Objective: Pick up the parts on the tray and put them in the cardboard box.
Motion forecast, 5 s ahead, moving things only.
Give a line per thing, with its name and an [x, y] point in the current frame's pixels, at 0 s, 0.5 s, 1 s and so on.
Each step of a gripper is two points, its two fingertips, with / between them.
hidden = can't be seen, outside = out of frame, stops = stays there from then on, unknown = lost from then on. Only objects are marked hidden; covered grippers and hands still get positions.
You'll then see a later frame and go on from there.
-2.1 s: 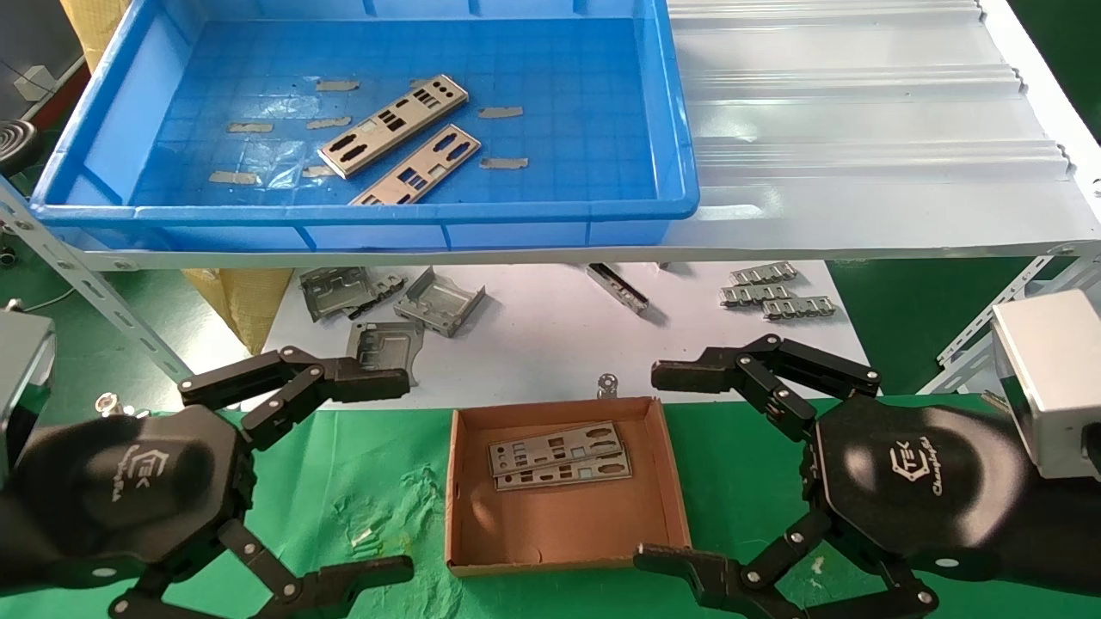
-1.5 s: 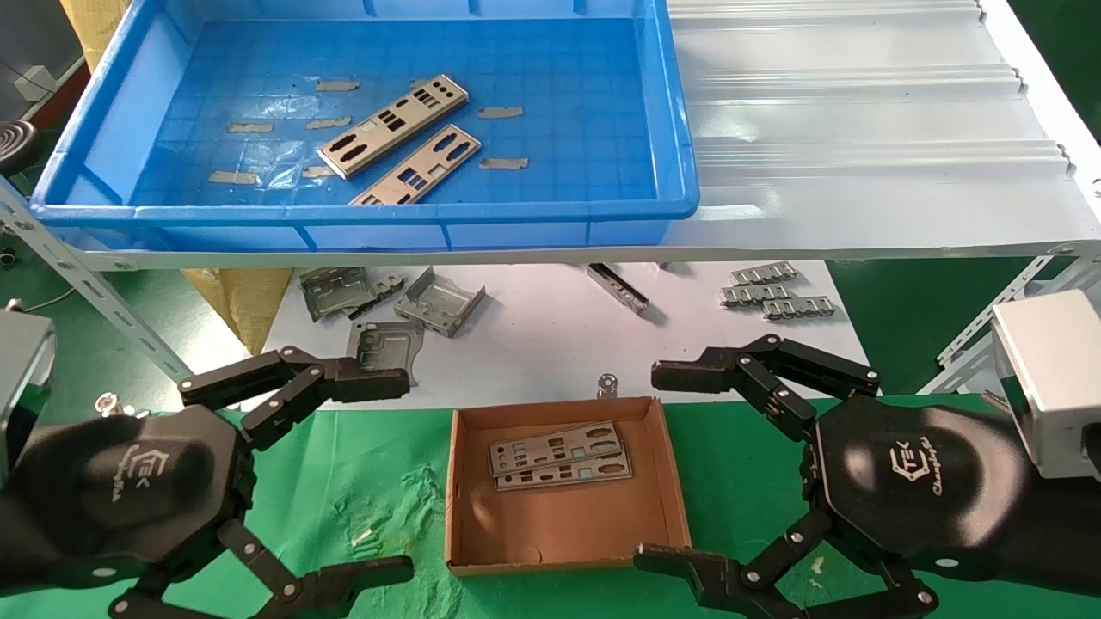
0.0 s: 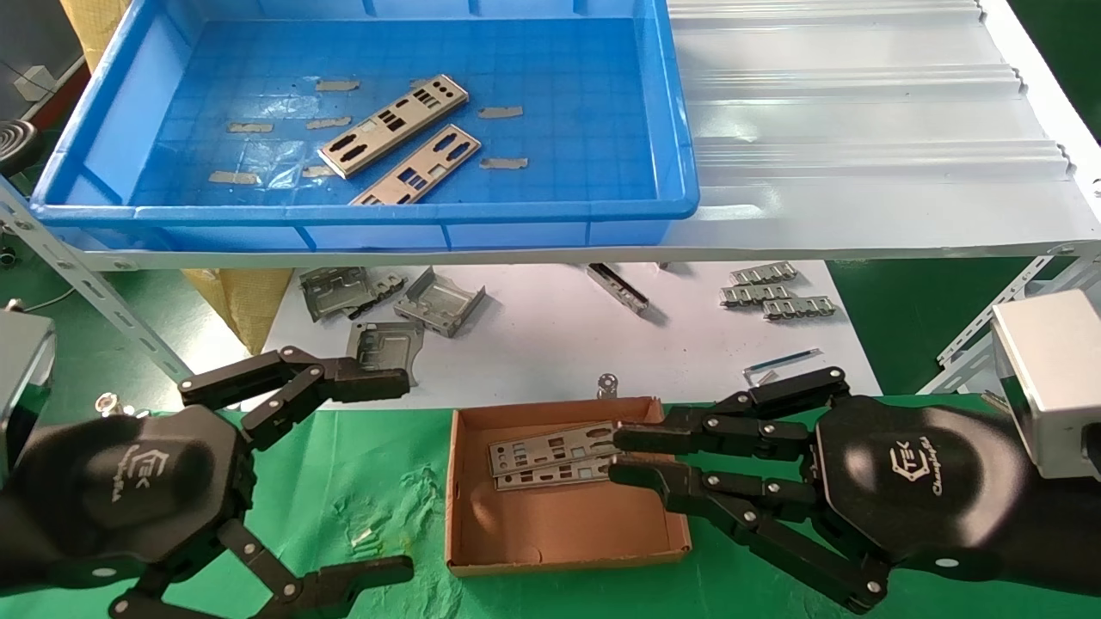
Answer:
metal I/O shield plate: [392, 126] [392, 126] [392, 126] [392, 126] [392, 126] [392, 126] [392, 126] [389, 124] [375, 81] [394, 83] [433, 162]
robot's left gripper: [398, 551]/[397, 402] [399, 547]/[399, 396] [438, 302]/[412, 199] [444, 115]/[399, 55] [442, 120]/[393, 70] [446, 125]/[399, 76] [449, 120]/[411, 82] [440, 112]/[419, 92] [428, 66]/[408, 47] [430, 46]/[411, 26] [492, 130]/[480, 102]
robot's right gripper: [615, 485]/[618, 437] [614, 466]/[615, 454] [614, 465]/[614, 456] [614, 465]/[614, 456] [614, 465]/[614, 456] [614, 474]/[616, 447] [620, 510]/[625, 417] [637, 549]/[642, 391] [646, 564]/[651, 382] stops

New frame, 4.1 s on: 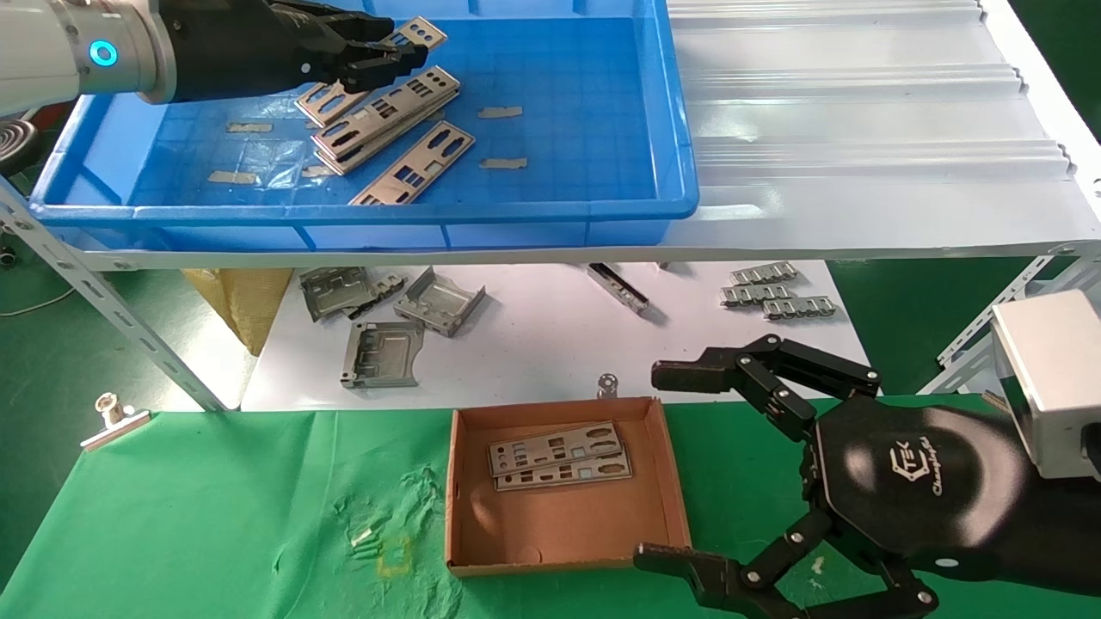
metal I/O shield plate: [372, 71] [400, 86] [444, 196] [498, 368] [529, 429] [550, 460] [554, 480] stops
robot's left gripper: [425, 57]/[405, 38] [440, 52]/[421, 31] [500, 158]/[491, 127] [533, 343]/[532, 307] [573, 440]/[568, 412] [588, 464]/[583, 436] [595, 466]/[588, 428] [593, 486]/[585, 413] [582, 493]/[572, 403] [547, 472]/[533, 379] [497, 466]/[484, 364]

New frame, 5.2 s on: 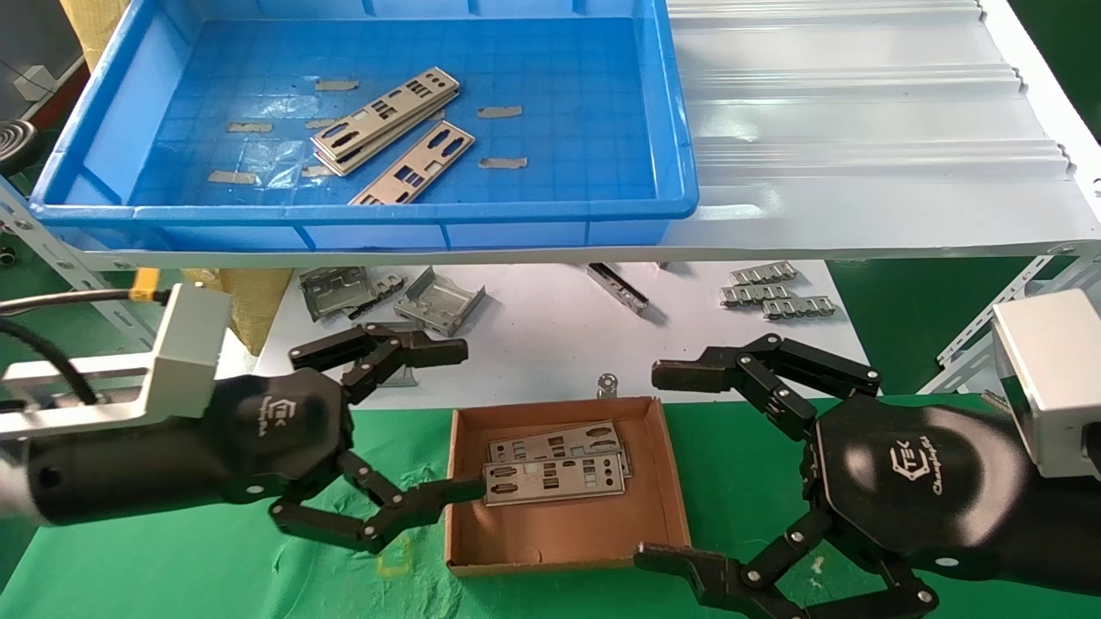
robot's left gripper: [476, 471]/[463, 363] [421, 514]/[415, 382] [393, 565]/[394, 409] [396, 556]/[396, 405] stops

